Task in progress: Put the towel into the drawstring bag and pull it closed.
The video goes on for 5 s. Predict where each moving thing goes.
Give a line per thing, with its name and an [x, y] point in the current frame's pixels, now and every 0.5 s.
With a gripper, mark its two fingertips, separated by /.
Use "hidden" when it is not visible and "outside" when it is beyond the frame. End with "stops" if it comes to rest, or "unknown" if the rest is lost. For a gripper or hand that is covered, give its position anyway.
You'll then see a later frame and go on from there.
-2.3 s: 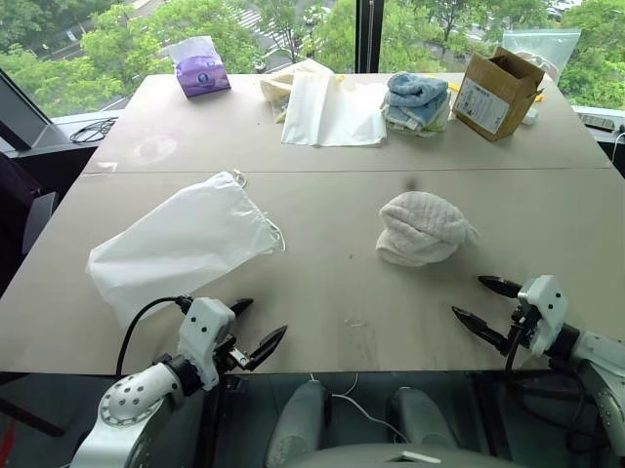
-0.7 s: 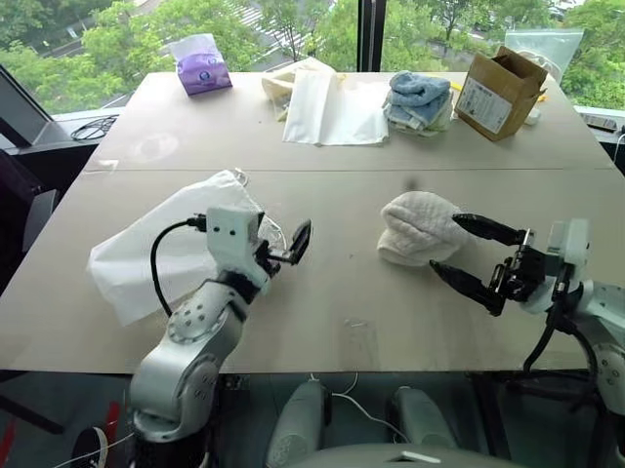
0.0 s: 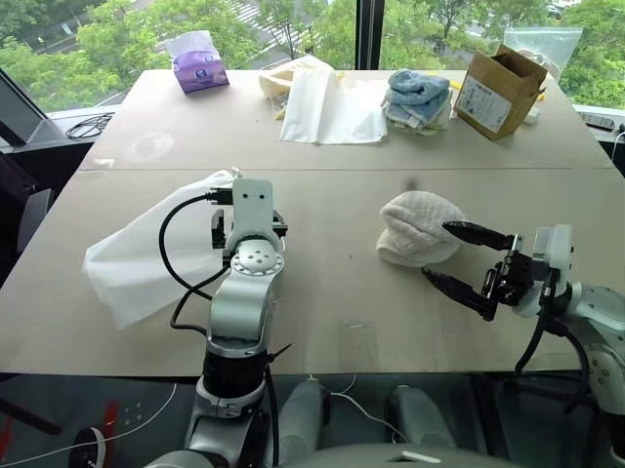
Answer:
white drawstring bag: [179, 244] [171, 243] [237, 192] [256, 174] [258, 170] [260, 170] [262, 172] [274, 172] [283, 165] [277, 148] [269, 131]
light grey towel: [422, 228] [422, 228] [422, 228] [422, 228] [419, 229] [412, 237] [409, 239] [371, 210] [349, 211] [344, 202] [336, 183]
left gripper: [232, 207]/[275, 211] [243, 210]/[253, 212] [279, 183]/[283, 187] [281, 170]/[286, 175] [279, 169]/[284, 174] [282, 173]/[286, 176] [283, 170]/[288, 174] [293, 166]/[297, 170] [308, 164]/[313, 168] [326, 183]/[331, 187] [343, 197]/[347, 201]
right gripper: [421, 268]/[442, 224] [422, 271]/[444, 228] [423, 267]/[447, 226] [421, 243]/[448, 207] [411, 232]/[437, 204] [401, 251]/[420, 227] [406, 251]/[416, 237] [374, 218]/[380, 209] [354, 218]/[360, 210] [347, 207]/[352, 199] [340, 184]/[345, 176]

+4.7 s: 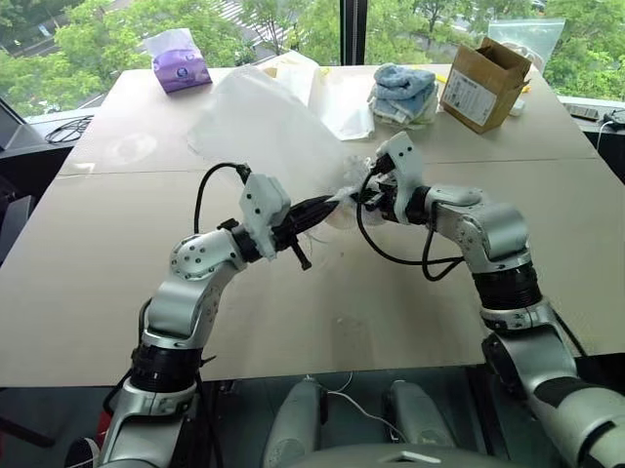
white drawstring bag: [271, 138] [268, 126] [295, 192] [298, 194] [303, 193] [296, 191] [287, 185] [295, 189] [288, 183] [281, 182] [279, 181]
light grey towel: [344, 192] [330, 176] [340, 206] [347, 212] [349, 214] [330, 203] [308, 195] [311, 199] [301, 193] [296, 194] [294, 194]
left gripper: [335, 196]/[339, 201] [349, 197]/[353, 201] [343, 179]/[347, 181] [332, 181]/[335, 184] [331, 181]/[334, 183] [340, 190]/[344, 193] [343, 190]/[346, 193] [332, 171]/[336, 173] [309, 156]/[313, 158] [303, 161]/[306, 164] [301, 160]/[305, 163]
right gripper: [345, 196]/[350, 188] [337, 176]/[342, 169] [322, 199]/[352, 183] [358, 221]/[382, 202] [373, 258]/[393, 232] [340, 202]/[356, 188] [311, 200]/[326, 184] [335, 204]/[360, 184] [370, 192]/[398, 175] [350, 189]/[373, 165] [348, 192]/[366, 175]

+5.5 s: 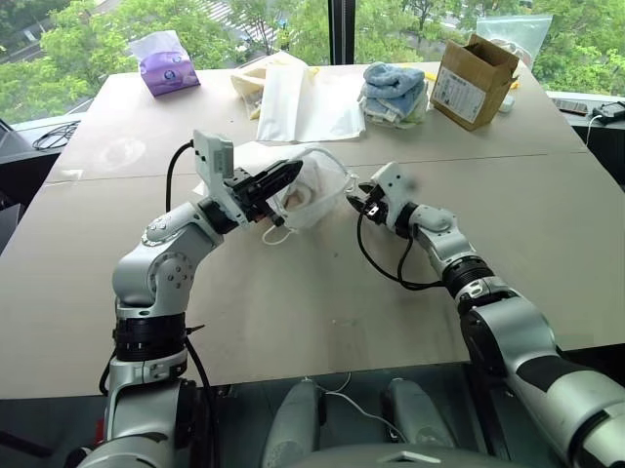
white drawstring bag: [276, 180] [273, 182] [270, 184] [291, 179] [316, 171] [331, 167] [332, 167] [331, 167] [342, 155] [410, 164] [420, 169]
left gripper: [299, 160]/[303, 162] [297, 160]/[300, 163] [294, 165]/[298, 167] [297, 176]/[306, 184] [301, 190]/[318, 205] [316, 225]/[335, 248] [335, 244]/[351, 270] [340, 254]/[345, 264] [296, 191]/[300, 196] [160, 102]/[167, 104] [341, 213]/[347, 221]
right gripper: [346, 196]/[358, 184] [339, 186]/[348, 176] [349, 176]/[352, 173] [382, 160]/[386, 156] [411, 143]/[416, 139] [421, 131]/[427, 127] [421, 130]/[427, 126] [422, 130]/[428, 126] [475, 100]/[481, 97] [543, 119]/[548, 118] [537, 128]/[542, 127]

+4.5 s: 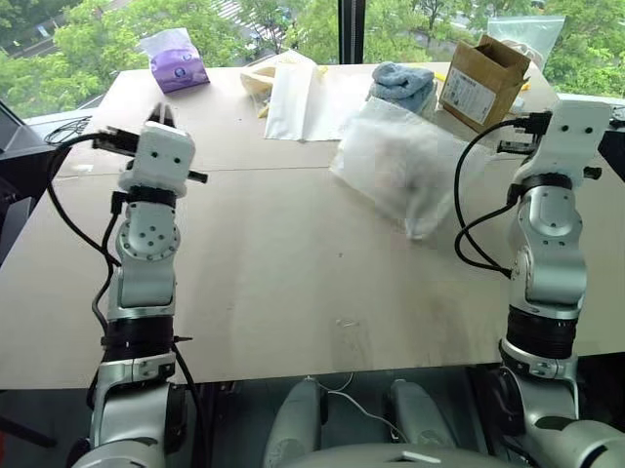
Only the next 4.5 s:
white drawstring bag: [410, 164] [420, 169] [415, 168] [416, 169] [414, 166] [398, 152] [368, 146] [346, 156] [343, 162] [344, 166]
left gripper: [160, 102]/[167, 104] [341, 213]/[347, 221] [423, 189]/[441, 207] [415, 196]/[428, 207] [396, 184]/[400, 186] [280, 113]/[286, 115] [183, 128]/[188, 128] [159, 154]/[164, 154] [173, 171]/[182, 172] [223, 210]/[244, 214]
right gripper: [543, 119]/[548, 118] [537, 128]/[542, 127] [516, 130]/[521, 129] [518, 132]/[523, 131] [524, 133]/[529, 132] [544, 143]/[549, 142] [548, 164]/[553, 163] [557, 178]/[561, 177] [536, 197]/[546, 194] [462, 237]/[488, 230]

